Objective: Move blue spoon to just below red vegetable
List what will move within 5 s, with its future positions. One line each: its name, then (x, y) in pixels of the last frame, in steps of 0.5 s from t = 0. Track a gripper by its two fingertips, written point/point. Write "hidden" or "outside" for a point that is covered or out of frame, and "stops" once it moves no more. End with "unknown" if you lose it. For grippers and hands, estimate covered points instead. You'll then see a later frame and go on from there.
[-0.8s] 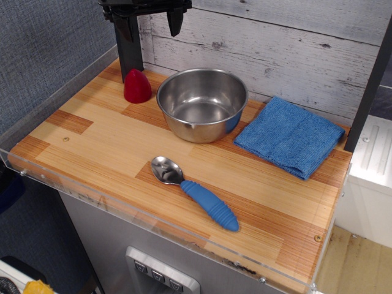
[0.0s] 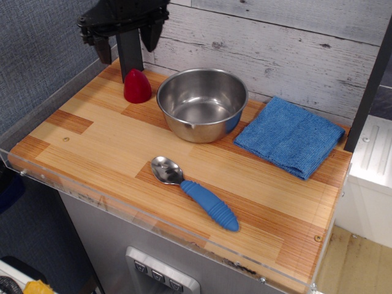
blue-handled spoon: (195, 193) (195, 193) (195, 193) (195, 193) (199, 191) (197, 186) (183, 162) (149, 115) (115, 91) (101, 106) (103, 110)
black robot gripper: (107, 64)/(151, 51) (133, 106)/(177, 88) (165, 158)/(212, 140) (180, 198)/(226, 181) (193, 209)/(226, 197) (194, 205)/(220, 195) (182, 181)/(206, 168) (151, 134)/(173, 120) (119, 110)/(138, 95) (105, 123)/(123, 110) (106, 126)/(124, 114)

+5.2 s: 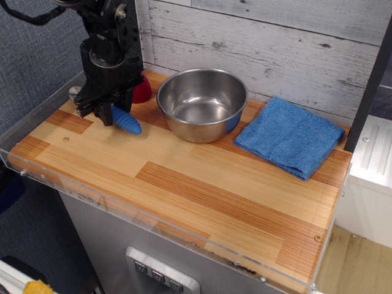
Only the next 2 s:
blue-handled spoon: (105, 110) (113, 115) (115, 115) (117, 115) (119, 115)
steel bowl: (202, 105) (203, 105) (206, 105) (209, 105) (213, 105)
black robot gripper: (108, 126)/(126, 113) (114, 127)/(132, 114) (109, 114)/(132, 98) (104, 101)/(131, 82) (99, 89)/(130, 66)

